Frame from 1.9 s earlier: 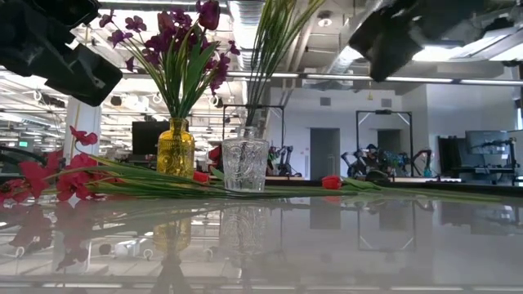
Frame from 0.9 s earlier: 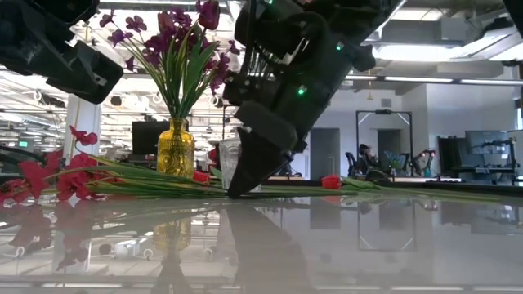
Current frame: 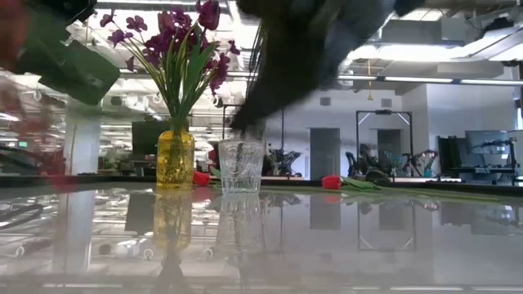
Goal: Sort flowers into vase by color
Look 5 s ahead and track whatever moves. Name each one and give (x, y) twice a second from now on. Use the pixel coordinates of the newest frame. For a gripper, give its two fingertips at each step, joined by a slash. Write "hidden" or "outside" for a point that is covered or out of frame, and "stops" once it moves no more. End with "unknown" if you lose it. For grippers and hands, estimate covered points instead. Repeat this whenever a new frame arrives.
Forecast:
red flower bunch: (82, 94) hidden hidden (233, 8) hidden hidden hidden (217, 27) (216, 38) (214, 47) (215, 50)
clear glass vase: (241, 162) (241, 162) (241, 162) (241, 162) (241, 162) (241, 162) (241, 162) (239, 162) (233, 162) (227, 162) (227, 162)
robot's left gripper: (83, 86)/(61, 75) outside outside outside outside (210, 24)/(210, 24) (229, 47)/(229, 47) (234, 72)/(234, 72) (230, 95)/(230, 95) (226, 102)/(229, 98) (206, 105)/(206, 100)
robot's right gripper: (235, 136)/(235, 136) outside outside outside outside outside/(286, 20) outside/(300, 25) outside/(301, 26) outside/(301, 26) (309, 2)/(303, 28) (355, 41)/(348, 61)

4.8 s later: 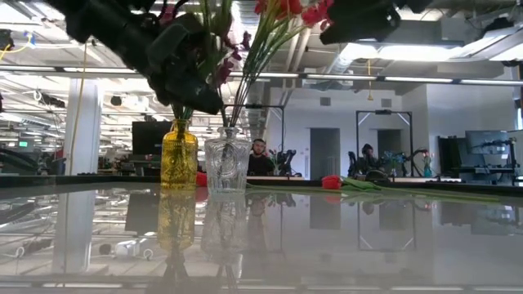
red flower bunch: (214, 49) (214, 51) (211, 51) (211, 51) (211, 51) (211, 51) (211, 51) (209, 51) (203, 52) stops
red tulip: (376, 188) (376, 188) (376, 188) (374, 176) (363, 114) (352, 53) hidden (212, 16) (206, 24) (208, 31) (210, 37)
robot's left gripper: (219, 109)/(221, 104) (165, 83)/(159, 75) outside outside outside outside outside outside outside stops
robot's right gripper: (329, 17)/(322, 41) (391, 101)/(388, 108) (393, 157)/(401, 151) (379, 186)/(392, 181) (388, 200)/(388, 200) (341, 66)/(341, 66) outside outside (226, 4)/(226, 4) (221, 8)/(221, 8) (217, 42)/(217, 42)

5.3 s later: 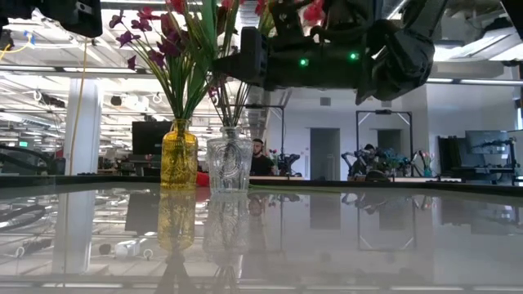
red tulip: (211, 41) (216, 42) (224, 45) stops
red tulip: (239, 183) (239, 183) (239, 183) (239, 183) (239, 183) (248, 173) (267, 124) (263, 54) (233, 56) (214, 52) (204, 54)
robot's right gripper: (214, 66)/(215, 66) (214, 76)/(218, 77) (293, 100)/(292, 104) (316, 153)/(322, 156) (279, 183)/(288, 184) (290, 202)/(292, 202) (301, 149)/(302, 149) (279, 67)/(279, 68) (241, 71)/(241, 71) (231, 58)/(231, 58) (228, 67)/(228, 67)

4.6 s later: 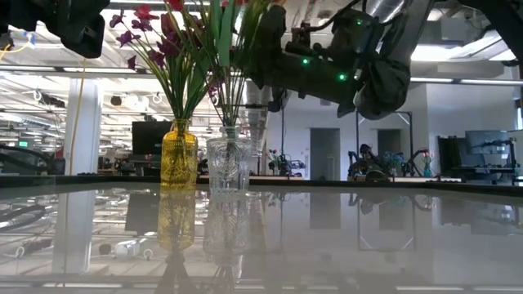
red flower bunch: (199, 53) (201, 53) (211, 51) (213, 51) (230, 49) (231, 49) (232, 49) stops
red tulip: (226, 45) (226, 45) (230, 42) (230, 42) (257, 41) (257, 41) (256, 41) (256, 41) (256, 41) (255, 41) (247, 39)
red tulip: (211, 51) (202, 55) (192, 51) (192, 51) (208, 44) stops
clear glass vase: (229, 162) (229, 162) (237, 161) (240, 162) (266, 162) (264, 162) (264, 162) (265, 162) (265, 162) (264, 162) (259, 161)
yellow glass vase: (179, 156) (179, 156) (179, 156) (179, 156) (179, 156) (179, 156) (179, 156) (179, 156) (181, 156) (187, 157) (190, 157)
robot's left gripper: outside outside outside (103, 0)/outside (104, 4)/outside (107, 6)/outside (174, 73)/(170, 57) (211, 79)/(217, 65) (226, 66)/(232, 52) (230, 62)/(232, 56) (233, 54)/(233, 54)
robot's right gripper: (230, 57)/(231, 57) (227, 68)/(227, 68) (224, 76)/(224, 77) (222, 68)/(223, 68) (234, 79)/(234, 79) (235, 76)/(235, 76) (235, 75)/(235, 75) (234, 73)/(234, 73) (234, 73)/(234, 73) (232, 71)/(234, 73) (228, 72)/(237, 83)

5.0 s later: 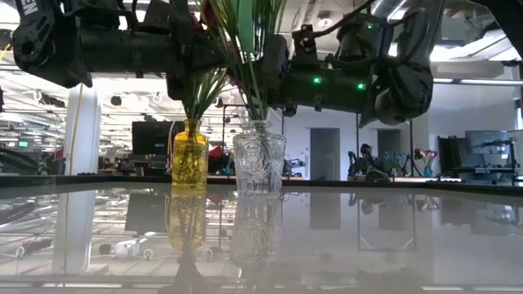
red flower bunch: (235, 47) (232, 49) (234, 49) (241, 47) (232, 47) (225, 47) (219, 47) stops
red tulip: (247, 39) (253, 41) (253, 41) (256, 42) (257, 45) (250, 45) (244, 46) stops
clear glass vase: (259, 161) (257, 162) (257, 162) (250, 162) (233, 161) (227, 161) (221, 161) stops
robot's left gripper: (233, 54)/(233, 54) (229, 46)/(229, 46) (233, 48)/(233, 48) (251, 51)/(251, 51) (248, 69)/(248, 69) (246, 77)/(246, 77) (223, 69)/(224, 63) (196, 88)/(189, 78) (123, 96)/(107, 82) (137, 69)/(121, 53) (148, 90)/(140, 79)
robot's right gripper: (228, 72)/(237, 83) (265, 75)/(272, 86) (306, 119)/(305, 132) (263, 157)/(268, 165) (251, 150)/(258, 159) (249, 148)/(258, 156) (249, 148)/(258, 156) (251, 141)/(259, 150) (288, 104)/(291, 116) (352, 93)/(350, 105) (378, 119)/(378, 120)

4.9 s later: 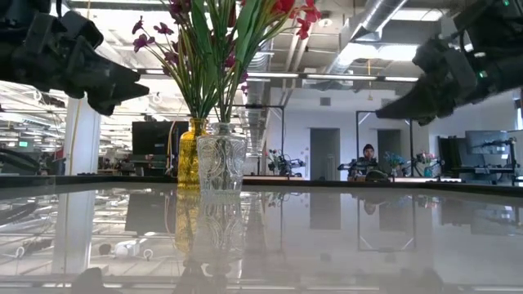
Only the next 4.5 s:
robot's left gripper: (147, 90)/(139, 79) (152, 100)/(149, 93) (146, 119)/(146, 113) (143, 127)/(143, 122) stops
robot's right gripper: (375, 113)/(375, 113) (398, 149)/(398, 149) (399, 132)/(399, 133) (396, 126)/(396, 127) stops

